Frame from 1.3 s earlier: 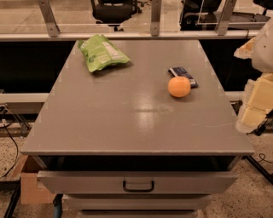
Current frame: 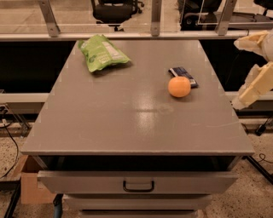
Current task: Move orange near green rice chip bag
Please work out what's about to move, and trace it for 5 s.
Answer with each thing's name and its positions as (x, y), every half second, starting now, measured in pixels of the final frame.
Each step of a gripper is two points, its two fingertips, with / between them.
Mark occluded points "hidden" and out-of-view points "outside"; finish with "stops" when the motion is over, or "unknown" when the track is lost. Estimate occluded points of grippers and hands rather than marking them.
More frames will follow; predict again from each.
orange: (179, 87) (179, 87) (179, 87) (179, 87) (179, 87) (179, 87) (179, 87) (180, 87) (173, 79) (157, 70) (137, 63)
robot gripper: (235, 105)/(235, 43) (228, 103)/(229, 43) (221, 103)/(222, 47) (213, 105)/(214, 53) (204, 105)/(206, 56) (195, 106)/(197, 60) (188, 103)/(189, 67) (182, 98)/(181, 75) (173, 89)/(173, 71) (155, 79)/(157, 62) (136, 71)/(138, 55)

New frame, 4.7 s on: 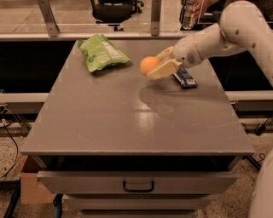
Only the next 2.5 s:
orange: (151, 66) (131, 62) (120, 63) (116, 65) stops
robot gripper: (150, 75)/(151, 59) (129, 71)/(131, 55) (119, 72)/(121, 56) (115, 73)/(118, 58) (116, 75)/(123, 51) (118, 77)/(129, 45)

